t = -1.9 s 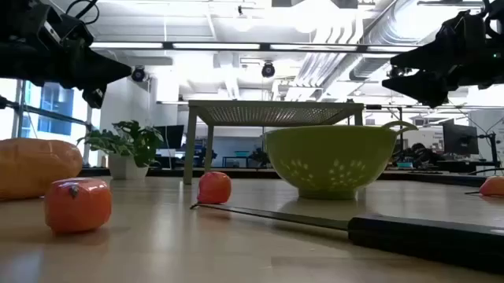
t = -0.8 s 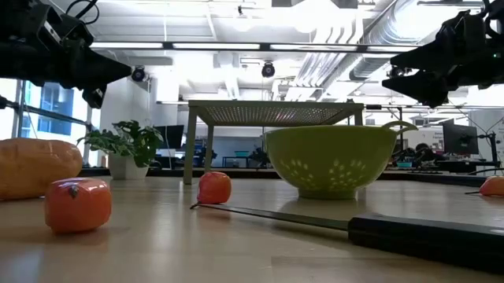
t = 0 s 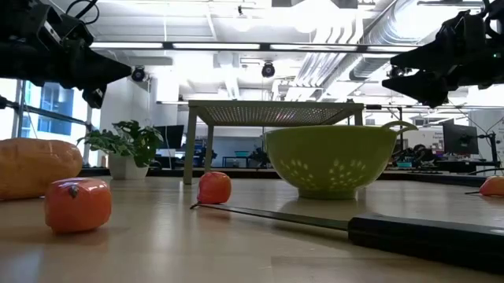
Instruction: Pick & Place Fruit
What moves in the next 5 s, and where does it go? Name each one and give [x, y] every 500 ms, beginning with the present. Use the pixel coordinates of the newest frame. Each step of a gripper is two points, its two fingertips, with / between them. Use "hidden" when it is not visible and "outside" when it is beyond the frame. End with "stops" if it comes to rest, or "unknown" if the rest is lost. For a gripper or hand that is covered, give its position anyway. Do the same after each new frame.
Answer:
robot's right gripper: [390, 65]/[383, 85] [390, 65]/[383, 85] [390, 65]/[383, 85] [390, 65]/[383, 85] [390, 65]/[383, 85] [390, 65]/[383, 85] [390, 65]/[383, 85] [390, 63]/[383, 84] [390, 58]/[384, 88] [396, 19]/[385, 55] outside/[392, 29]

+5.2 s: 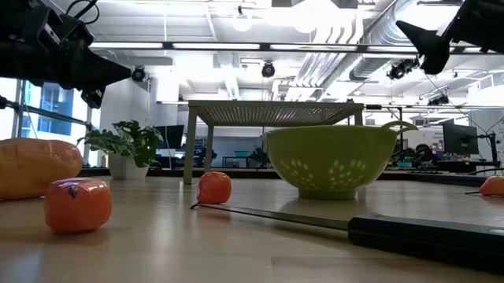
robot's left gripper: [129, 72]/[129, 72] [130, 68]/[130, 68] [131, 65]/[130, 65] [131, 66]/[131, 66] [131, 73]/[131, 73] [130, 77]/[130, 77] [130, 63]/[130, 63] [128, 83]/[128, 83] [126, 88]/[126, 88] stops
robot's right gripper: outside/[396, 21] outside/[386, 11] outside outside/[350, 8] outside/[345, 7] outside/[344, 27] outside/[336, 28] [338, 50]/[356, 75] [341, 100]/[361, 112] [351, 132]/[368, 134] [360, 159]/[373, 157]

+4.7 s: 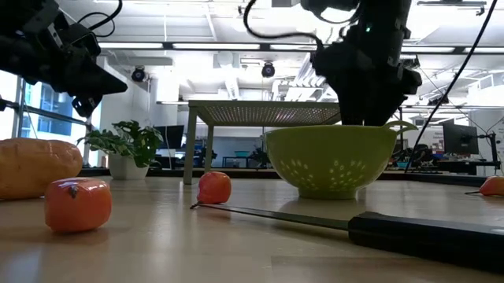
green colander: [332, 160] [332, 160] [331, 160] [330, 120] [314, 58] [281, 13] [273, 13] [285, 19] [294, 31] [297, 53] [296, 72]
robot's right gripper: [352, 143]/[368, 142] [363, 159]/[371, 157] [364, 148]/[364, 148] [360, 124]/[360, 124] [340, 80]/[340, 80] [306, 40]/[306, 40] [300, 34]/[300, 34] [309, 35]/[310, 35] [317, 41]/[317, 41] [325, 60]/[325, 60] [325, 81]/[325, 81]

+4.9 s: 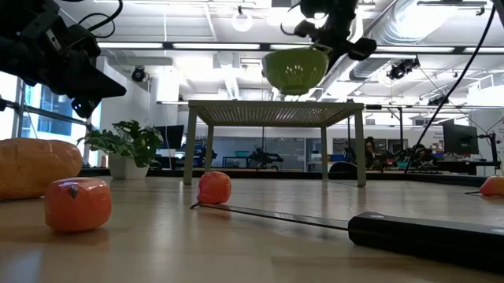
green colander: [295, 70] [297, 79] [300, 87] stops
robot's left gripper: [123, 91]/[123, 91] [123, 91]/[123, 91] [123, 91]/[123, 91] [123, 91]/[123, 91] [123, 91]/[123, 91] [123, 91]/[123, 91] [123, 92]/[123, 91] [127, 97]/[121, 83] [135, 70]/[124, 51] [150, 65]/[140, 48] [159, 62]/[140, 43]
robot's right gripper: [325, 77]/[325, 77] [325, 88]/[325, 88] [330, 89]/[330, 89] [330, 89]/[332, 89] [330, 90]/[332, 90] [326, 89]/[328, 89] [330, 70]/[332, 71] [341, 30]/[343, 31] [340, 13]/[341, 14] [348, 25]/[350, 26] [361, 47]/[362, 49]

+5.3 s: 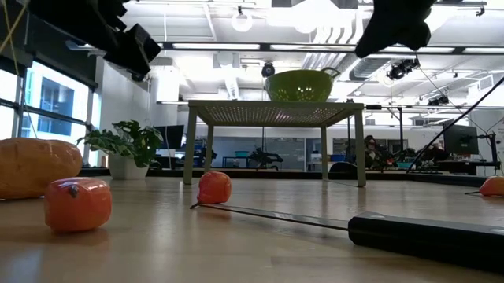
red-orange toy fruit: [78, 205] [78, 205] [78, 205] [78, 205] [78, 205] [78, 205] [77, 205] [81, 204] [80, 202] [93, 180] [160, 125]
robot's left gripper: [142, 73]/[112, 52] [108, 103]/[49, 82] [108, 131]/[29, 108] [121, 115]/[34, 89] [147, 72]/[73, 41] [112, 171]/[20, 161] [115, 211]/[12, 212] [102, 233]/outside [88, 234]/[19, 238] [106, 203]/[46, 202] [182, 113]/[149, 104]
robot's right gripper: [357, 54]/[358, 56] [337, 49]/[338, 51] [334, 56]/[335, 58] [333, 51]/[334, 53] [335, 45]/[335, 48] [335, 45]/[335, 48] [336, 45]/[336, 48] [339, 41]/[339, 43] [339, 41]/[339, 44] [348, 33]/[348, 36] [359, 27]/[358, 30]

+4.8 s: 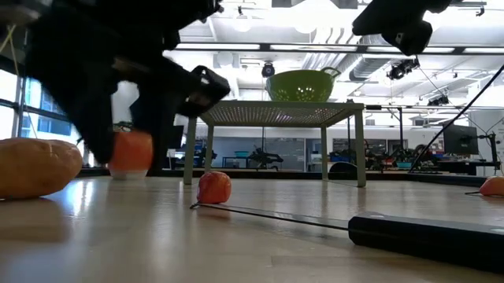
red-orange toy fruit: [129, 151] [207, 85] [260, 55] [272, 35] [272, 35] [273, 56] [276, 72] hidden hidden hidden hidden
robot's left gripper: [145, 166]/[102, 160] [223, 69]/[203, 62] [270, 60]/[263, 56] [283, 36]/[282, 32] [278, 38]/[281, 34] [276, 58]/[281, 52] [280, 77]/[285, 73] [280, 78]/[285, 74] [279, 79]/[287, 71] [273, 63]/[280, 54] [246, 58]/[250, 49]
robot's right gripper: [355, 28]/[355, 32] [361, 30]/[360, 33] [373, 40]/[372, 43] stops

